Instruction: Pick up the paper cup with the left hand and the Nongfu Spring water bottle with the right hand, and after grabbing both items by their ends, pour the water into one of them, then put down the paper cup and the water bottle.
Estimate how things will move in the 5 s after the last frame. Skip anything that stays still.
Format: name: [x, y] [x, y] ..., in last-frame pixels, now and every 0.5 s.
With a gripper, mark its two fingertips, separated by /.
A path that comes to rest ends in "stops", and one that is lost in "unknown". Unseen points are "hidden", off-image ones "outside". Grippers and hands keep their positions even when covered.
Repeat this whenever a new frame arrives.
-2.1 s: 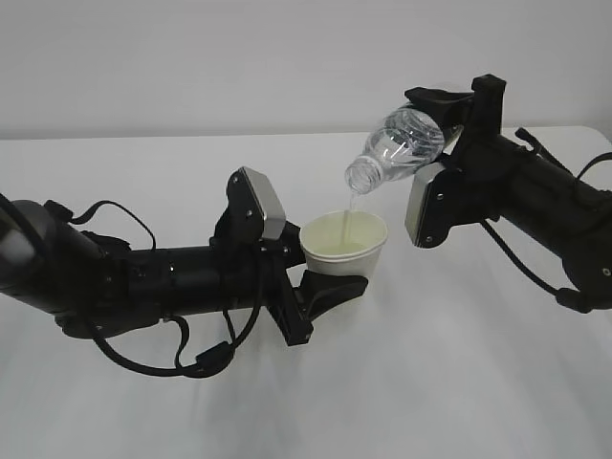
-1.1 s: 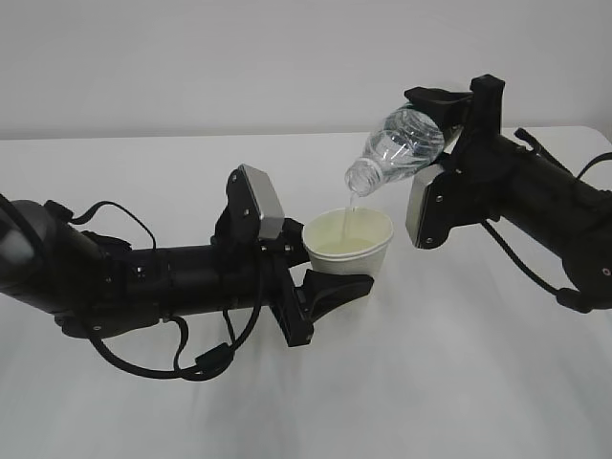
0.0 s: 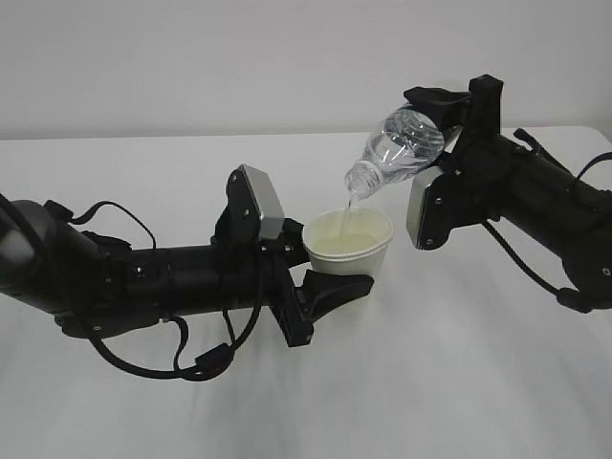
clear plastic water bottle: [408, 141] [408, 141] [408, 141] [408, 141] [408, 141] [408, 139] [410, 137] [414, 131] [421, 123] [434, 112] [450, 104]
robot's right gripper: [407, 136]/[413, 95] [407, 136]/[413, 95] [407, 136]/[413, 95] [407, 136]/[412, 95] [406, 136]/[412, 95] [405, 136]/[413, 95] [405, 136]/[414, 94] [409, 134]/[422, 91] [412, 129]/[430, 86] [424, 124]/[449, 83] [434, 120]/[467, 82]

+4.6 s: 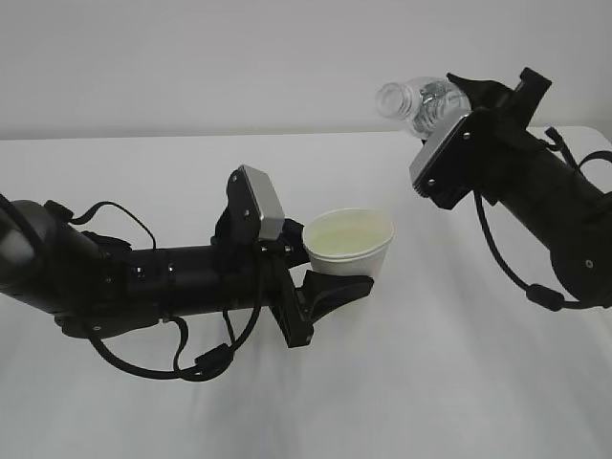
clear plastic water bottle: [437, 110] [453, 102] [465, 96] [478, 89] [485, 89] [495, 97] [498, 109] [496, 132] [490, 160] [489, 171] [489, 173]
robot's right gripper: [425, 123]/[453, 83] [435, 119]/[469, 82] [444, 115]/[483, 84] [451, 112]/[494, 87] [454, 120]/[497, 100] [459, 128]/[503, 114] [463, 144]/[506, 132] [457, 168]/[498, 158] [453, 187]/[493, 180] [451, 197]/[491, 190] [451, 200]/[491, 193]

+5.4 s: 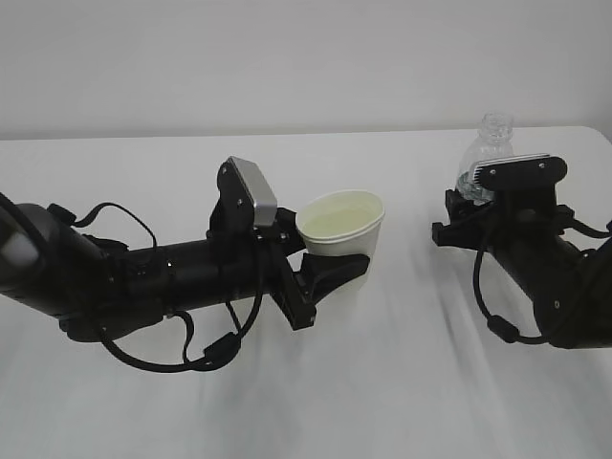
white paper cup: [341, 236] [308, 208] [269, 188] [233, 177] [197, 165] [163, 153] [132, 146] [120, 150] [115, 150] [117, 165] [121, 180]
robot's left gripper: [346, 235]/[365, 261] [314, 210]/[336, 230] [274, 191]/[296, 207] [243, 183]/[264, 197] [203, 171]/[226, 182] [166, 156]/[191, 163] [136, 152]/[164, 157] [122, 159]/[151, 162] [118, 159]/[147, 162] [120, 176]/[149, 179] [123, 187]/[151, 190]

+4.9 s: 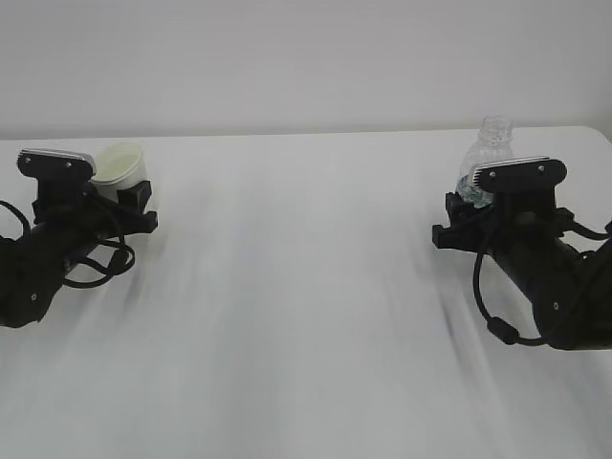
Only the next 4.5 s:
white paper cup: [121, 178] [122, 184] [123, 187] [123, 190] stops
robot's left gripper: [122, 184]/[150, 187] [123, 191]/[151, 194] [120, 193]/[156, 197] [114, 193]/[155, 196] [110, 204]/[153, 208] [101, 218]/[145, 223] [123, 210]/[164, 221] [157, 219]/[192, 237] stops
robot's right gripper: [451, 203]/[491, 197] [451, 203]/[491, 197] [451, 203]/[491, 197] [451, 203]/[491, 197] [451, 203]/[491, 197] [451, 203]/[491, 196] [451, 202]/[491, 197] [452, 202]/[491, 197] [451, 210]/[490, 206] [448, 214]/[488, 209]

